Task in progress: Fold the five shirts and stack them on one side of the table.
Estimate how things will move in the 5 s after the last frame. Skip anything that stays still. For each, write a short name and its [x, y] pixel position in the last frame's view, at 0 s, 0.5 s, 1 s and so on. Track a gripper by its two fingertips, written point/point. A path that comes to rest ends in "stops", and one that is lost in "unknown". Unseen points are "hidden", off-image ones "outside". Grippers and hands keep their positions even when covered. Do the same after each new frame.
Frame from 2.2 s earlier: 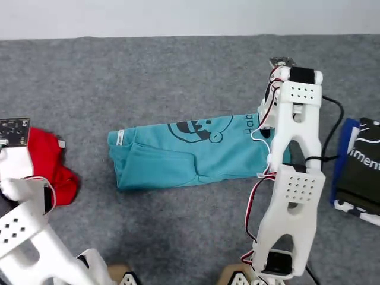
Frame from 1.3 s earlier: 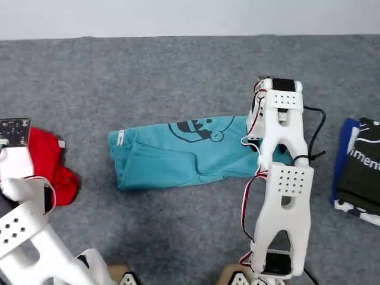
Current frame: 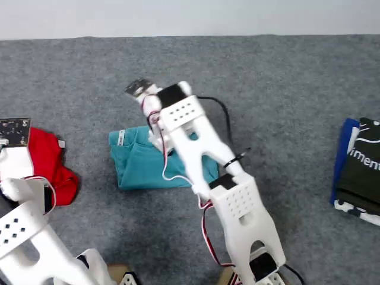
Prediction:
teal shirt: [165, 156] [160, 156] [159, 156] [159, 156] [157, 158] [154, 162] [151, 166] [148, 168] [157, 164] stops
left gripper: [39, 191]/[45, 194] [42, 193]/[48, 196] [43, 194]/[49, 197] [43, 194]/[49, 197] [43, 193]/[48, 196] [37, 193]/[43, 195] [28, 193]/[34, 194] [23, 194]/[28, 194] stops
right gripper: [174, 145]/[169, 149] [154, 151]/[149, 155] [163, 148]/[156, 153] [190, 139]/[182, 146] [152, 149]/[146, 155] [136, 154]/[131, 160] [140, 154]/[135, 159] [168, 132]/[163, 138] [201, 128]/[195, 134] [155, 138]/[149, 144] [151, 132]/[146, 139]

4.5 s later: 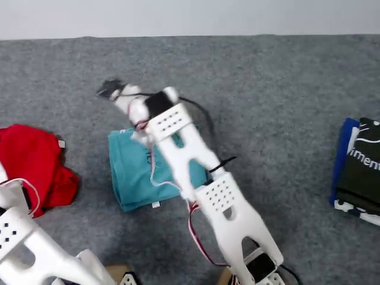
teal shirt: [157, 164] [157, 164] [157, 164] [157, 164] [157, 163] [157, 158] [157, 156] [157, 156] [156, 156] [155, 159] [155, 159]
right gripper: [155, 138]/[149, 144] [151, 132]/[146, 139] [147, 135]/[142, 142] [127, 147]/[122, 154] [129, 145]/[123, 153] [137, 130]/[132, 137] [137, 129]/[132, 135] [135, 140]/[129, 147] [122, 168]/[117, 175] [116, 182]/[110, 189] [144, 151]/[136, 158]

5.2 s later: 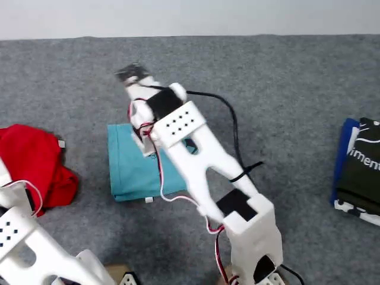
teal shirt: [155, 159] [155, 159] [156, 159] [162, 162] [185, 173] [218, 178] [213, 150] stops
right gripper: [165, 150]/[154, 157] [187, 151]/[170, 160] [184, 155]/[172, 162] [187, 160]/[179, 164] [209, 168]/[204, 172] [249, 159]/[246, 164] [235, 126]/[232, 132] [248, 109]/[235, 112] [242, 120]/[229, 122] [235, 131]/[223, 131] [229, 142]/[217, 141]

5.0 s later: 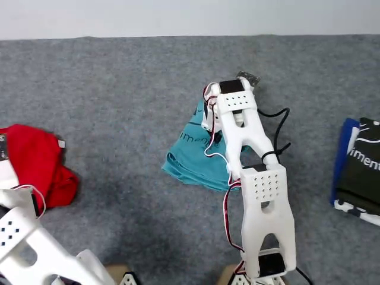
teal shirt: [210, 148] [212, 150] [264, 138] [321, 142] [359, 150] [368, 157] [371, 165] stops
right gripper: [229, 142]/[217, 141] [229, 143]/[222, 142] [276, 122]/[269, 121] [340, 126]/[335, 124] [379, 134]/[375, 131] outside outside outside outside outside [361, 165]/[351, 168]

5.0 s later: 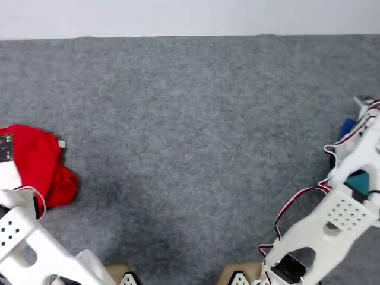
red shirt: [31, 170] [31, 170] [31, 170] [31, 170] [31, 170] [31, 170] [31, 170] [30, 162] [54, 154] [120, 163] [172, 170]
left gripper: [29, 201]/[35, 202] [29, 201]/[35, 202] [29, 201]/[35, 202] [30, 201]/[36, 202] [30, 201]/[36, 202] [27, 199]/[37, 201] [33, 191]/[47, 197] [42, 166]/[55, 172] [53, 140]/[62, 142] [92, 139]/[106, 142] [112, 141]/[132, 146]
right gripper: [361, 165]/[351, 168] [377, 151]/[367, 150] outside outside outside outside [361, 146]/[351, 145] [347, 156]/[336, 156] [336, 163]/[324, 164] [319, 167]/[307, 170] [292, 170]/[280, 174]

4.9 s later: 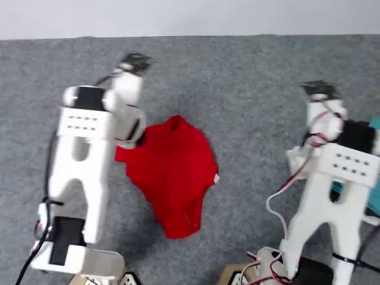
red shirt: [172, 170] [171, 170] [171, 170] [171, 171] [167, 167] [172, 167] [172, 167] [172, 167] [171, 167] [170, 166] [177, 163]
left gripper: [122, 138]/[141, 142] [72, 156]/[93, 162] [52, 167]/[71, 172] [51, 173]/[67, 176] [51, 173]/[67, 176] [51, 173]/[67, 176] [25, 189]/[41, 189] [14, 197]/[30, 195] [14, 197]/[29, 195] [12, 196]/[28, 194] [21, 179]/[38, 179]
right gripper: [305, 170]/[293, 174] [240, 170]/[227, 176] [208, 168]/[197, 175] [197, 166]/[191, 171] [190, 137]/[185, 141] [243, 119]/[236, 125] [196, 153]/[187, 161] [178, 189]/[168, 199] [173, 185]/[165, 193] [169, 166]/[164, 170] [207, 132]/[201, 138]

